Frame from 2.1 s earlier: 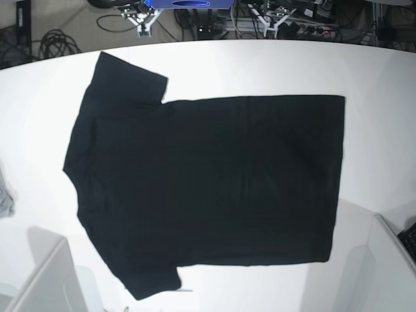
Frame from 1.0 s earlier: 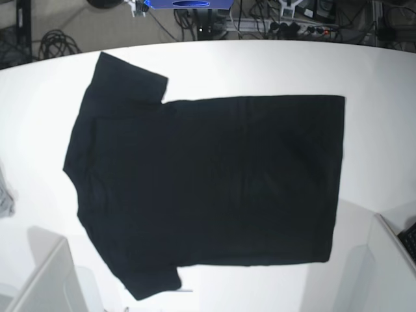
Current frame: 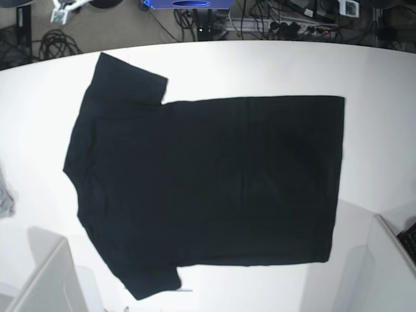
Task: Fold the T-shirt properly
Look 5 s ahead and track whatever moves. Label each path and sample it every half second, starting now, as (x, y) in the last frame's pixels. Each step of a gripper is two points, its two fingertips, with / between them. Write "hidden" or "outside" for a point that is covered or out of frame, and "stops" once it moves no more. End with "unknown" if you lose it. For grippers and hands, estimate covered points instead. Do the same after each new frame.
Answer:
black T-shirt: (199, 177) (199, 177) (199, 177) (199, 177) (199, 178) (199, 178) (199, 178) (202, 171) (205, 161) (205, 167) (206, 179)
robot's left gripper: (330, 16)/(330, 16) (340, 65)/(339, 65) (353, 77)/(327, 78) (352, 84)/(332, 88) (353, 90)/(338, 98) (351, 101)/(337, 111) (329, 114)/(329, 114) (333, 99)/(332, 100) (342, 100)/(341, 100) (341, 122)/(341, 122) (340, 137)/(340, 137)
robot's right gripper: (74, 16)/(74, 16) (72, 80)/(71, 80) (73, 102)/(61, 93) (94, 91)/(82, 83) (109, 86)/(103, 82) (107, 85)/(107, 84) (108, 86)/(108, 86) (104, 73)/(104, 73) (101, 76)/(100, 76) (102, 106)/(102, 106) (94, 142)/(93, 142)

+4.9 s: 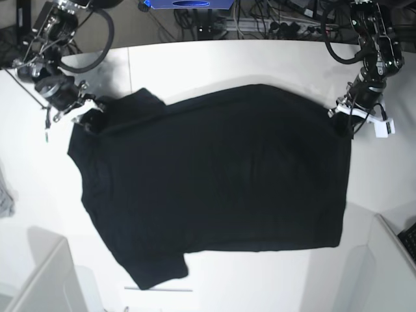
black T-shirt: (205, 177) (208, 189) (208, 192) (208, 193) (208, 194) (208, 194) (208, 194) (208, 194) (208, 194) (208, 194) (207, 184)
robot's left gripper: (339, 135)/(339, 135) (343, 149)/(342, 149) (345, 160)/(344, 160) (344, 164)/(343, 164) (343, 167)/(343, 168) (354, 195)/(343, 209) (377, 130)/(370, 144) (369, 122)/(360, 136) (361, 134)/(355, 149) (350, 143)/(346, 155) (345, 142)/(345, 142)
robot's right gripper: (96, 134)/(95, 134) (98, 161)/(97, 160) (102, 182)/(102, 182) (112, 187)/(111, 187) (111, 186)/(110, 186) (70, 188)/(60, 179) (62, 150)/(53, 138) (81, 141)/(75, 128) (83, 154)/(78, 141) (87, 158)/(82, 145) (82, 144)/(82, 143)

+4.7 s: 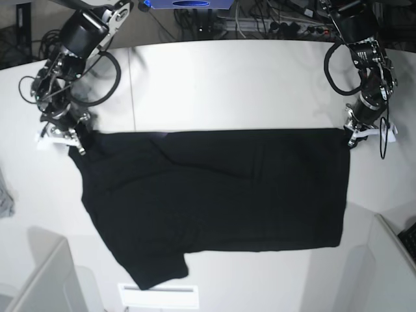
black T-shirt: (208, 194) (206, 177) (206, 159) (205, 139) (206, 132) (205, 127) (198, 124) stops
robot's left gripper: (347, 145)/(347, 146) (347, 135)/(347, 135) (349, 116)/(348, 117) (360, 99)/(360, 100) (358, 86)/(358, 87) (363, 82)/(352, 90) (411, 115)/(399, 128) (383, 160)/(383, 160) (368, 189)/(359, 193) (380, 165)/(357, 174) (376, 171)/(355, 183)
robot's right gripper: (83, 149)/(82, 146) (80, 133)/(80, 132) (72, 108)/(72, 107) (70, 84)/(69, 83) (72, 78)/(72, 77) (71, 79)/(66, 69) (39, 97)/(34, 87) (61, 164)/(53, 156) (90, 207)/(79, 199) (104, 212)/(88, 205) (104, 207)/(103, 206)

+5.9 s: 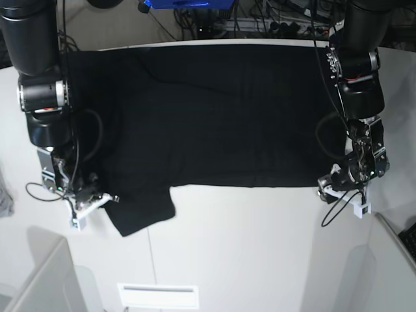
black T-shirt: (198, 124) (198, 124) (198, 124) (198, 124) (199, 121) (200, 117) (201, 108) (201, 99) (203, 93) (207, 90) (209, 89)
robot's left gripper: (339, 188)/(321, 197) (331, 189)/(330, 190) (332, 199)/(331, 199) (328, 201)/(327, 201) (344, 182)/(343, 182) (349, 180)/(348, 180) (348, 154)/(347, 154) (363, 146)/(362, 146) (358, 127)/(358, 127) (363, 119)/(362, 119) (361, 111)/(360, 111)
robot's right gripper: (104, 206)/(103, 206) (104, 207)/(103, 207) (109, 218)/(108, 218) (93, 216)/(92, 216) (87, 206)/(86, 205) (87, 195)/(86, 195) (78, 180)/(77, 180) (72, 173)/(71, 173) (66, 148)/(65, 148) (74, 120)/(74, 119) (83, 107)/(83, 107)

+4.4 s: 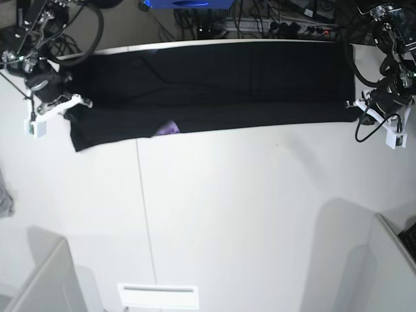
black T-shirt: (206, 90) (209, 89) (209, 89) (209, 89) (209, 89) (210, 90) (210, 90) (205, 116) (197, 142) stops
robot's left gripper: (361, 122)/(360, 122) (361, 110)/(360, 110) (361, 109)/(360, 109) (371, 105)/(351, 106) (348, 105)/(348, 105) (349, 94)/(349, 94) (341, 95)/(341, 95) (333, 123)/(332, 123) (325, 154)/(325, 154) (359, 147)/(359, 147) (362, 131)/(336, 143)
robot's right gripper: (74, 123)/(74, 123) (83, 109)/(83, 108) (87, 98)/(86, 98) (85, 100)/(75, 94) (83, 130)/(83, 130) (75, 127)/(74, 127) (96, 115)/(96, 115) (92, 129)/(92, 129) (85, 158)/(85, 158) (89, 159)/(88, 159) (103, 140)/(103, 140)

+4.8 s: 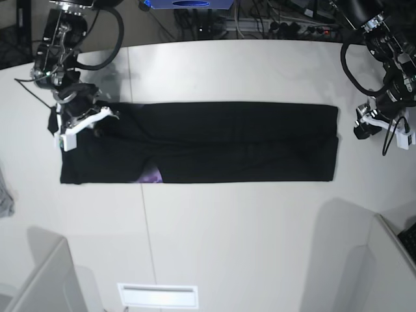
black T-shirt: (196, 142) (196, 142) (196, 142) (196, 142) (195, 141) (193, 141) (189, 141) (185, 141) stops
robot's left gripper: (368, 133)/(357, 138) (338, 142)/(316, 153) (326, 143)/(324, 144) (350, 148)/(349, 149) (316, 153)/(314, 153) (262, 150)/(260, 150) (239, 153)/(237, 152) (219, 151)/(217, 150) (217, 150)/(215, 149) (207, 141)/(186, 133) (239, 153)/(217, 147)
robot's right gripper: (104, 140)/(104, 140) (104, 137)/(104, 137) (106, 133)/(106, 133) (105, 127)/(105, 127) (105, 127)/(105, 127) (105, 127)/(105, 127) (105, 127)/(105, 127) (105, 127)/(105, 127) (105, 129)/(105, 129) (105, 129)/(105, 129) (102, 134)/(102, 134)

